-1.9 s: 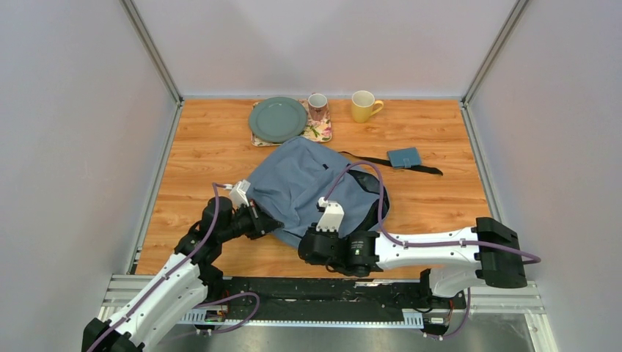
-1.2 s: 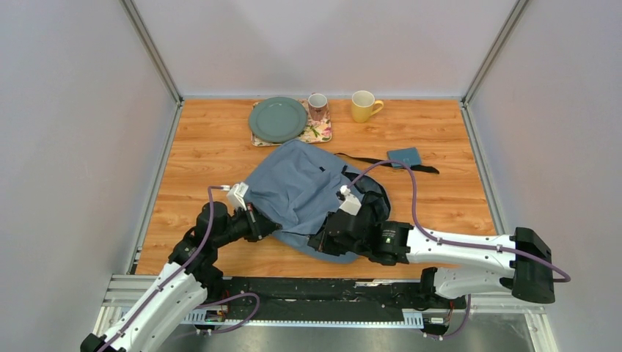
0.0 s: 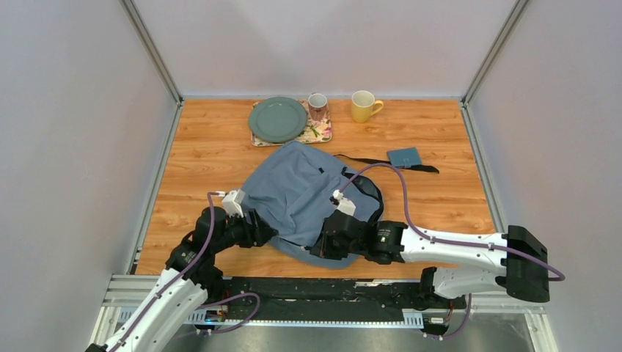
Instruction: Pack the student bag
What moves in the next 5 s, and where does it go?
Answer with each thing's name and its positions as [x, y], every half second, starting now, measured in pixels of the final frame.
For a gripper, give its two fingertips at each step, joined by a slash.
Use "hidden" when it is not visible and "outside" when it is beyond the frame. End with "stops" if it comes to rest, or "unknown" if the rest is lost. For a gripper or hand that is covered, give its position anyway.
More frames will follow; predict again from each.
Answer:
robot's left gripper: [263, 231]/[277, 231] [266, 239]/[277, 236] [267, 240]/[277, 231] [274, 248]/[289, 242] [283, 250]/[297, 242] [289, 247]/[298, 240] [296, 242]/[296, 242] [302, 240]/[302, 240] [305, 240]/[305, 240] stops
robot's right gripper: [312, 251]/[312, 251] [312, 253]/[312, 253] [311, 254]/[311, 254] [311, 253]/[311, 253] [311, 254]/[311, 254] [311, 258]/[311, 258] [311, 254]/[311, 254] [316, 243]/[316, 243] [319, 238]/[319, 238] [319, 235]/[319, 235] [323, 234]/[323, 234]

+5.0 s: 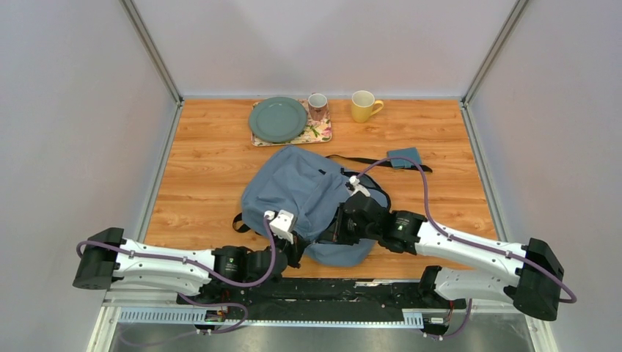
robot's left gripper: [308, 240]/[308, 240] [289, 242]/[304, 248] [278, 242]/[297, 241] [291, 256]/[307, 252] [296, 269]/[309, 264] [302, 261]/[310, 256] [307, 258]/[308, 257] [308, 258]/[308, 258] [310, 260]/[310, 260] [299, 257]/[299, 257] [265, 234]/[285, 232]
robot's right gripper: [323, 234]/[323, 234] [328, 237]/[328, 237] [321, 247]/[321, 247] [316, 265]/[316, 265] [316, 272]/[316, 272] [315, 274]/[315, 274] [315, 275]/[315, 275] [323, 264]/[323, 264] [335, 247]/[335, 247] [339, 249]/[339, 249] [331, 259]/[331, 259]

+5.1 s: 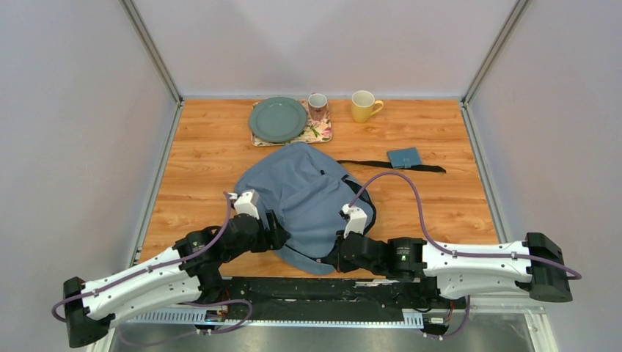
blue-grey backpack: [303, 204] [303, 204] [298, 205] [293, 206] [293, 206] [293, 206] [294, 206] [293, 207] [289, 209] stops
robot's left gripper: [269, 236]/[289, 234] [279, 258]/[297, 255] [283, 246]/[283, 246] [254, 240]/[273, 242] [257, 223]/[279, 227] [266, 250]/[282, 242] [286, 257]/[301, 247] [285, 253]/[285, 253] [263, 248]/[263, 248] [247, 233]/[269, 236] [299, 227]/[316, 249]
robot's right gripper: [328, 258]/[328, 258] [326, 255]/[326, 255] [329, 257]/[329, 257] [334, 250]/[334, 250] [334, 250]/[334, 250] [335, 249]/[335, 249] [337, 247]/[337, 247] [340, 246]/[340, 246] [352, 243]/[352, 243] stops

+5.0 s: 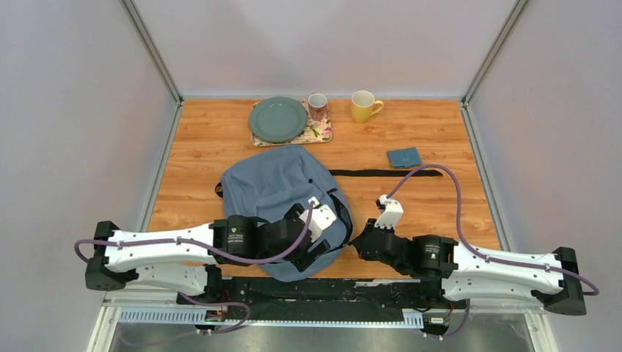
robot's left gripper: [301, 229]/[317, 251] [323, 250]/[335, 275] [328, 257]/[328, 257] [317, 269]/[317, 269] [293, 265]/[305, 281] [319, 243]/[334, 265] [324, 247]/[332, 257] [317, 261]/[317, 261] [316, 265]/[316, 265] [298, 253]/[316, 272] [324, 237]/[343, 256]
robot's right gripper: [355, 241]/[355, 241] [356, 240]/[356, 240] [356, 240]/[356, 240] [358, 233]/[358, 233] [350, 225]/[350, 225] [346, 227]/[346, 227] [349, 226]/[349, 226] [341, 223]/[341, 223] [340, 215]/[340, 215] [343, 210]/[343, 210] [346, 213]/[346, 213]

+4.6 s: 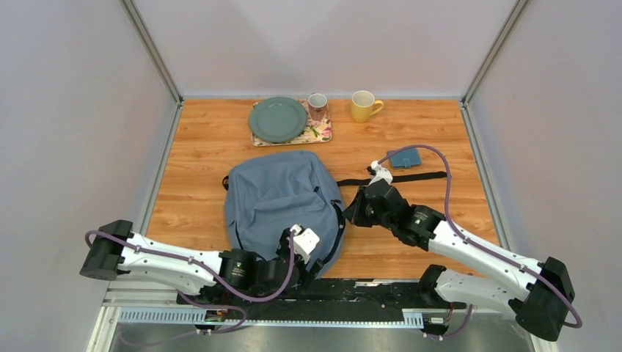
blue-grey backpack: [284, 216] [284, 216] [284, 217] [284, 220] [286, 222] [287, 223] [286, 224] [298, 224] [302, 225] stops
robot's left gripper: [303, 244]/[322, 263] [326, 237]/[345, 255] [334, 247]/[334, 247] [331, 258]/[331, 258] [328, 264]/[328, 264] [297, 237]/[316, 253] [266, 234]/[286, 246] [257, 214]/[283, 226] [319, 175]/[341, 191] [342, 200]/[352, 214] [342, 206]/[350, 218]
robot's right gripper: [344, 213]/[344, 213] [346, 213]/[346, 213] [347, 214]/[347, 214] [341, 209]/[341, 209] [341, 200]/[341, 200] [339, 198]/[360, 203] [330, 218]/[346, 223] [347, 225]/[347, 225] [350, 227]/[351, 227] stops

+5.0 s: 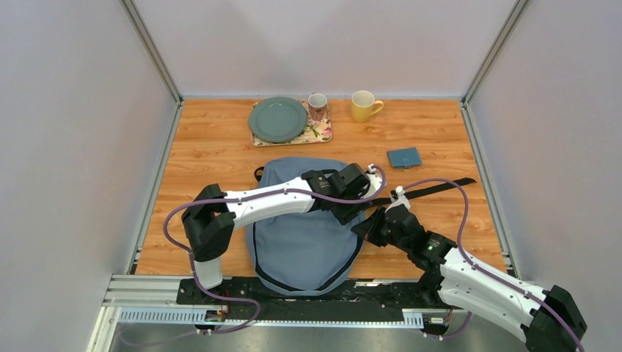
robot's left gripper: [342, 205]/[350, 217] [341, 200]/[348, 209] [344, 205]/[344, 205] [336, 201]/[336, 201] [332, 199]/[332, 199] [328, 197]/[328, 197] [267, 193]/[267, 193] [240, 203]/[261, 204] [255, 212]/[275, 212] [252, 201]/[273, 201] [243, 200]/[263, 197]
robot's right gripper: [353, 229]/[354, 229] [355, 229]/[355, 229] [357, 230]/[357, 230] [356, 218]/[366, 223] [342, 218]/[351, 221] [344, 218]/[344, 218] [352, 215]/[352, 215] [354, 198]/[370, 206] [394, 163]/[410, 180] [361, 137]/[383, 152] [346, 152]/[369, 159]

